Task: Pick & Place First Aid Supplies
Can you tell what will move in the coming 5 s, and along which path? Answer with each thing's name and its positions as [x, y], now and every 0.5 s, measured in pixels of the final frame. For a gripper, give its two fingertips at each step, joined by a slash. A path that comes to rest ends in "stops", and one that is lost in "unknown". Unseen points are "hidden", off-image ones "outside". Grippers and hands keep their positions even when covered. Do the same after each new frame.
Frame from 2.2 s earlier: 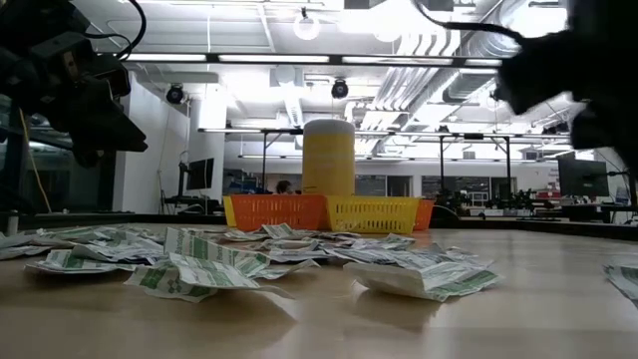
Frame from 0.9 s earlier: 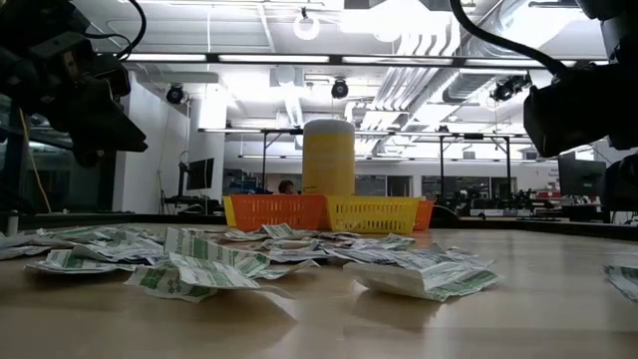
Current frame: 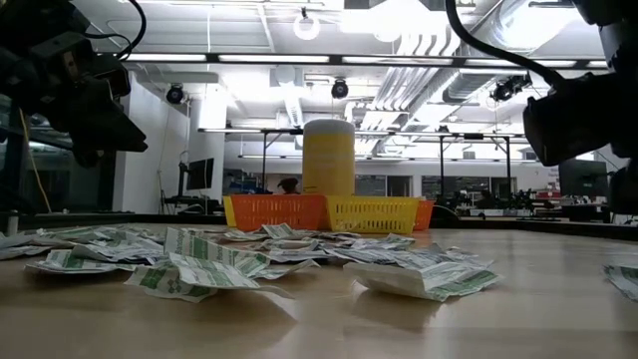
green and white bandage packet: hidden hidden [489, 113] [445, 110] [406, 120] [410, 155] [400, 184] [396, 204] hidden hidden hidden
green and white bandage packet: [632, 284] [631, 284] [604, 280] [586, 278] stops
robot's right gripper: outside outside [623, 126]/[623, 126] [428, 78]/[428, 78] [421, 108]/[421, 108] [413, 140]/[413, 140] [408, 177]/[408, 177] [402, 183]/[409, 183] [416, 152]/[423, 154] [437, 140]/[442, 148] [486, 152]/[476, 164]

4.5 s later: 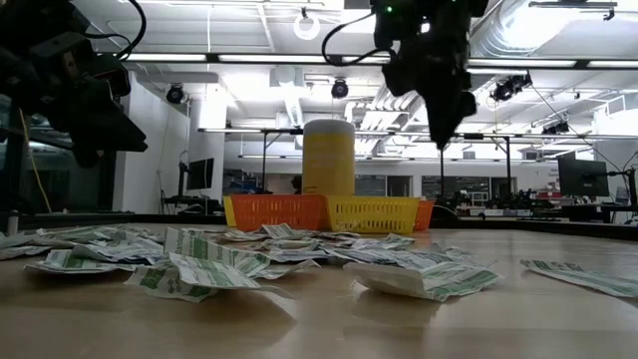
green and white bandage packet: [586, 278] [586, 278] [586, 278] [586, 278] [585, 277] [580, 276] [519, 174] [437, 111] [405, 118] [398, 147] [390, 188]
robot's right gripper: [437, 140]/[442, 148] [486, 152]/[476, 164] [577, 189]/[541, 200] [576, 237]/[537, 236] [581, 296]/[543, 285] [567, 291]/[565, 290] [519, 158]/[519, 158] [441, 96]/[441, 96] [415, 112]/[415, 112] [406, 137]/[406, 137] [396, 183]/[396, 183]

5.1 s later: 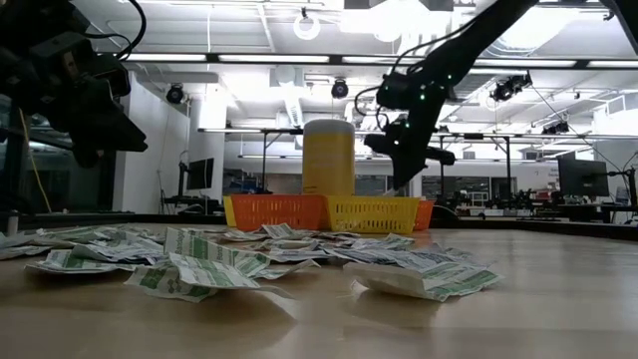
robot's right gripper: [396, 188]/[396, 188] [397, 194]/[402, 195] [388, 180]/[398, 183] [398, 158]/[407, 165] [414, 138]/[419, 147] [420, 167]/[429, 178] [416, 196]/[430, 211] [448, 220]/[465, 236] [429, 207]/[447, 225] [416, 216]/[435, 235] [404, 227]/[424, 246]

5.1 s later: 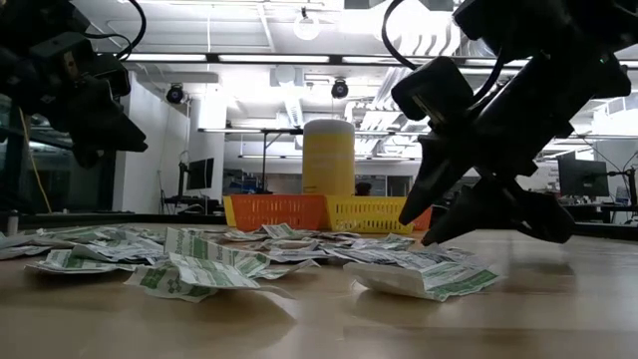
green and white bandage packet: [384, 242] [382, 242] [381, 242] [376, 231] [380, 155] [418, 143] [417, 149] [402, 162] [385, 194] hidden hidden
robot's right gripper: [403, 226]/[423, 245] [389, 237]/[409, 257] [396, 245]/[408, 257] [404, 226]/[404, 226] [402, 136]/[402, 136] [446, 127]/[446, 127] [435, 143]/[435, 143] [407, 160]/[407, 160] [395, 193]/[395, 193] [392, 182]/[399, 189] [389, 180]/[400, 191]

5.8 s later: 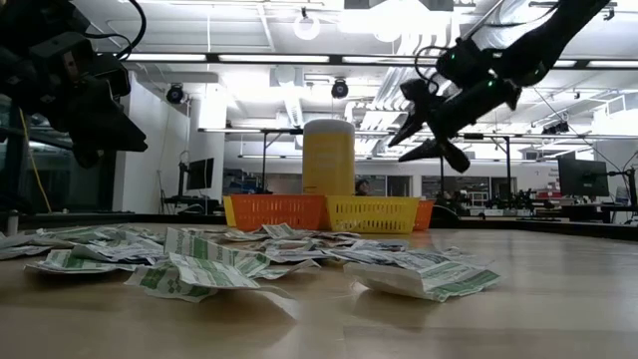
small blue and white wipe packet: [380, 246] [380, 246] [380, 246] [380, 246] [380, 246] [381, 245] [383, 244] [399, 233] [363, 152] [314, 54] [299, 15]
robot's right gripper: [388, 146]/[397, 159] [388, 121]/[397, 138] [417, 124]/[424, 142] [406, 194]/[414, 210] [392, 184]/[396, 191] [382, 234]/[384, 232] [398, 253]/[402, 251] [408, 249]/[408, 249] [379, 139]/[379, 139] [314, 52]/[314, 52] [305, 23]/[305, 23]

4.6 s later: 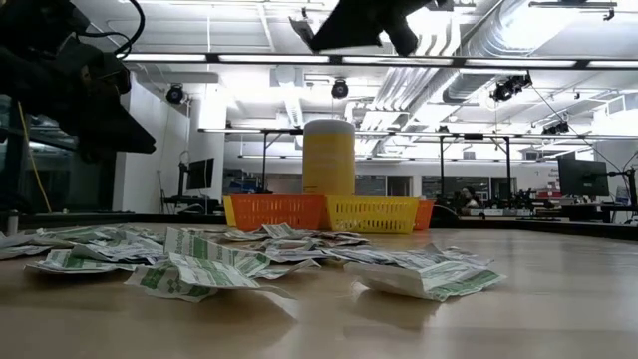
small blue and white wipe packet: [304, 34] [298, 10] [281, 18] [269, 22] [259, 25] [261, 25] [261, 27] [256, 45] [243, 96] [248, 156] [257, 185]
robot's left gripper: [154, 151]/[154, 144] [155, 148]/[155, 141] [192, 58]/[190, 49] [227, 43]/[230, 21] [259, 35]/[265, 12] [256, 46]/[263, 25] [259, 38]/[259, 37] [257, 45]/[257, 45] [240, 105]/[240, 105] [246, 163]/[246, 162] [250, 184]/[250, 184]
robot's right gripper: [311, 46]/[311, 46] [306, 19]/[306, 19] [289, 24]/[289, 24] [270, 24]/[270, 24] [272, 33]/[272, 33] [273, 28]/[273, 28] [269, 26]/[269, 26] [270, 15]/[282, 18] outside/[347, 5] [362, 17]/[378, 21] [378, 29]/[394, 33]

